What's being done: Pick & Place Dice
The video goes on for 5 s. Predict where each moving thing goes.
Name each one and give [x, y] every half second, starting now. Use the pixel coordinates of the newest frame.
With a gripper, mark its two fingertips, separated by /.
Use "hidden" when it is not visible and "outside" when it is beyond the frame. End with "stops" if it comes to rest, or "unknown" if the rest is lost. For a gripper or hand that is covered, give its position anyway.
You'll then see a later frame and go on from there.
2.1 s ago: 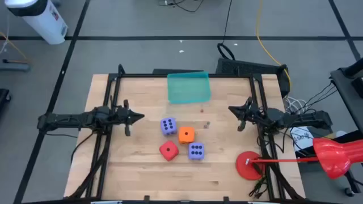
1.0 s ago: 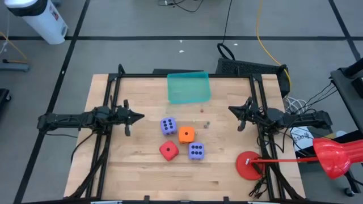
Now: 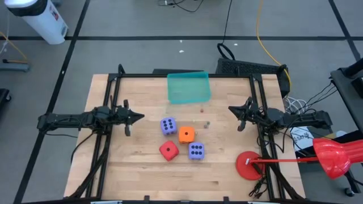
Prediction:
robot's left gripper: [144, 116]/[144, 116] [144, 116]/[144, 116] [144, 116]/[144, 116] [144, 116]/[144, 116] [144, 116]/[144, 116] [144, 116]/[144, 116] [144, 116]/[144, 116] [144, 113]/[144, 114] [143, 108]/[143, 108] [140, 101]/[140, 101] [139, 99]/[139, 100]
robot's right gripper: [229, 109]/[229, 109] [229, 109]/[229, 109] [229, 109]/[229, 109] [229, 109]/[229, 109] [229, 109]/[229, 109] [229, 109]/[229, 109] [229, 109]/[229, 109] [229, 109]/[229, 109] [232, 104]/[232, 104] [219, 112]/[219, 110] [204, 137]/[206, 123]

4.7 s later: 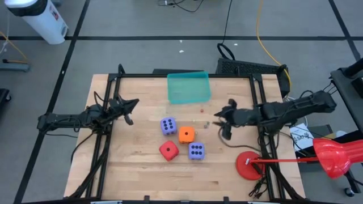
purple die: [196, 151] [196, 151] [196, 151] [197, 149] [199, 147] [200, 145] [200, 144] [199, 144] [199, 147] [198, 151] [198, 150]
robot's right gripper: [212, 123]/[214, 116] [201, 148]/[201, 133] [198, 157]/[199, 141] [197, 158]/[197, 143] [197, 157]/[197, 141] [199, 152]/[200, 137] [201, 151]/[201, 136] [199, 152]/[200, 136] [198, 151]/[199, 136] [198, 157]/[197, 141] [199, 155]/[198, 140]

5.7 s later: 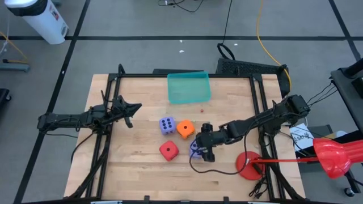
purple die: [197, 150] [196, 151] [195, 152] [195, 154] [195, 158] [198, 157] [199, 158] [200, 162] stops
robot's right gripper: [197, 155]/[197, 139] [199, 157]/[200, 142] [198, 158]/[199, 143] [200, 161]/[200, 146] [201, 169]/[197, 153] [202, 163]/[200, 147] [211, 172]/[205, 157] [208, 170]/[203, 155] [209, 169]/[202, 153] [207, 171]/[197, 156] [203, 171]/[194, 157]

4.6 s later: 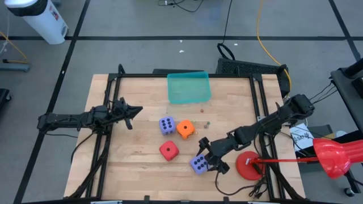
purple die: [200, 164] [199, 163] [195, 159] [193, 137] [198, 95] [202, 85] [200, 86] [197, 89] [193, 89] stops
robot's right gripper: [207, 171]/[197, 157] [202, 170]/[194, 157] [197, 171]/[190, 158] [189, 139]/[188, 123] [195, 97]/[197, 84] [198, 87]/[200, 76] [197, 92]/[198, 79] [196, 92]/[197, 79] [199, 87]/[201, 75] [216, 89]/[216, 88] [218, 96]/[218, 96]

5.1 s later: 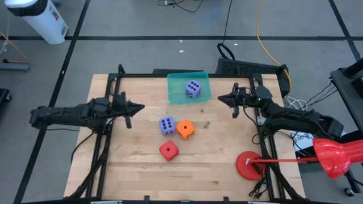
robot's left gripper: [145, 105]/[146, 105] [151, 100]/[151, 100] [160, 110]/[161, 112] [168, 113]/[171, 125] [168, 116]/[171, 130] [165, 115]/[169, 129] [165, 118]/[169, 131] [165, 120]/[168, 132] [169, 117]/[171, 130] [168, 116]/[169, 129] [167, 116]/[168, 129]
robot's right gripper: [219, 96]/[219, 96] [228, 95]/[228, 95] [227, 99]/[227, 99] stops

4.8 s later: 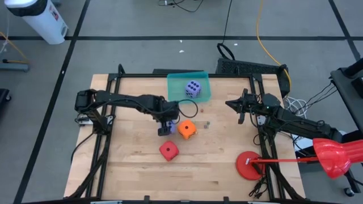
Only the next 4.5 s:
purple die: [168, 125] [168, 125] [168, 125] [168, 125] [170, 125] [168, 124] [176, 106] [183, 87] stops
robot's left gripper: [167, 115]/[168, 129] [166, 116]/[167, 130] [167, 118]/[167, 132] [167, 120]/[168, 133] [169, 120]/[169, 133] [169, 116]/[170, 129] [174, 96]/[176, 110] [183, 81]/[184, 95] [179, 80]/[181, 93] [176, 80]/[178, 93]
robot's right gripper: [227, 101]/[227, 101] [227, 101]/[227, 101] [227, 101]/[227, 101] [227, 101]/[227, 101] [227, 101]/[227, 101] [226, 102]/[227, 102] [226, 103]/[226, 103] [221, 103]/[221, 103] [210, 96]/[210, 96] [189, 84]/[189, 84]

